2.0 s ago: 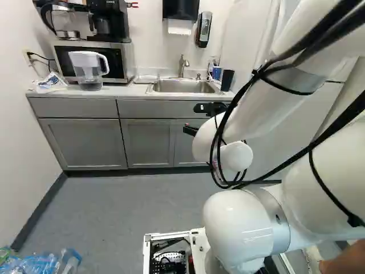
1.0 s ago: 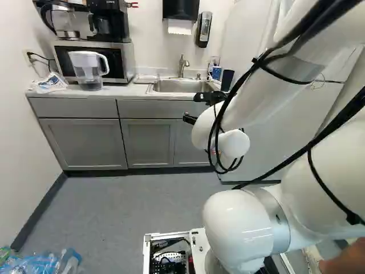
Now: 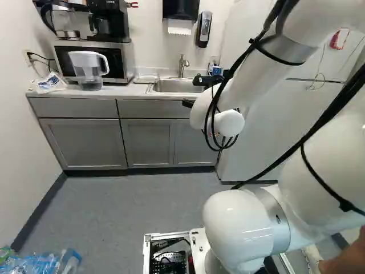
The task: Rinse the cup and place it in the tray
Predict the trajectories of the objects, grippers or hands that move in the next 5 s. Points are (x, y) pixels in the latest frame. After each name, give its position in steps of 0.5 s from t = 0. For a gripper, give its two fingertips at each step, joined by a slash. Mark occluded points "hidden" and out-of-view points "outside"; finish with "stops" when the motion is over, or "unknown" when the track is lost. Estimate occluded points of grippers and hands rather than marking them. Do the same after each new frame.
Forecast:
black two-finger gripper: (185, 100)/(216, 102) (185, 93)/(216, 95) (185, 87)/(216, 90) (185, 82)/(216, 84) (185, 75)/(216, 78) (185, 70)/(216, 72) (185, 65)/(216, 67) (185, 60)/(216, 62) (185, 55)/(216, 58) (185, 51)/(216, 53) (185, 47)/(217, 49)

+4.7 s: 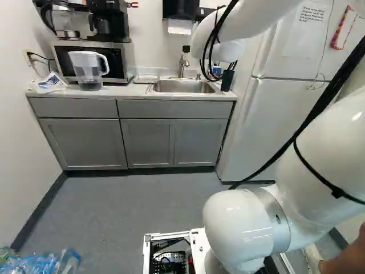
metal faucet lever: (182, 58) (182, 58) (178, 58) (177, 58) (175, 58) (161, 58) (153, 60) (157, 61) (161, 62) stops

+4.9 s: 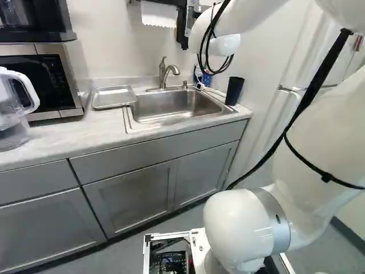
black two-finger gripper: (184, 45)/(213, 47) (179, 48)/(207, 50) (173, 51)/(200, 53) (168, 55)/(194, 56) (162, 58)/(187, 59) (161, 62)/(185, 63) (161, 61)/(185, 63) (162, 61)/(185, 62) (162, 61)/(186, 62) (162, 60)/(186, 61) (164, 59)/(188, 60)

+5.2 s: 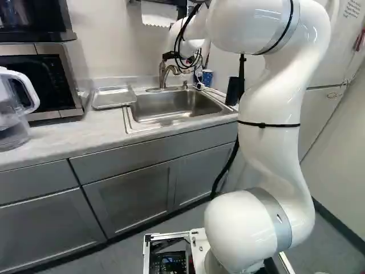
black two-finger gripper: (165, 59)/(189, 60) (165, 56)/(189, 57) (165, 53)/(189, 54) (165, 51)/(189, 52) (165, 53)/(190, 54) (164, 58)/(190, 59) (165, 71)/(191, 72) (165, 80)/(191, 80) (165, 77)/(191, 78) (165, 64)/(191, 67) (165, 56)/(191, 59)

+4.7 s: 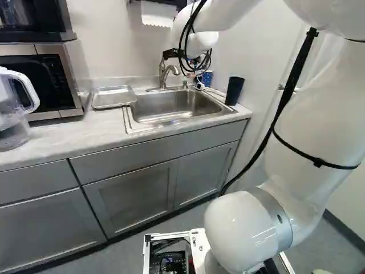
black two-finger gripper: (165, 58)/(192, 62) (164, 55)/(190, 58) (164, 54)/(189, 57) (163, 55)/(188, 58) (163, 56)/(187, 58) (163, 55)/(186, 57) (163, 57)/(187, 59) (162, 61)/(187, 63) (162, 70)/(187, 72) (163, 82)/(189, 83) (163, 90)/(190, 90)

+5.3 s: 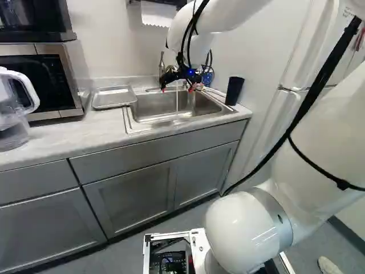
black two-finger gripper: (163, 91)/(190, 91) (163, 91)/(190, 91) (161, 88)/(188, 90) (161, 83)/(188, 90) (162, 80)/(189, 90) (166, 78)/(193, 87) (170, 77)/(197, 85) (170, 76)/(198, 84) (171, 74)/(199, 82) (177, 72)/(204, 80) (184, 70)/(209, 78)

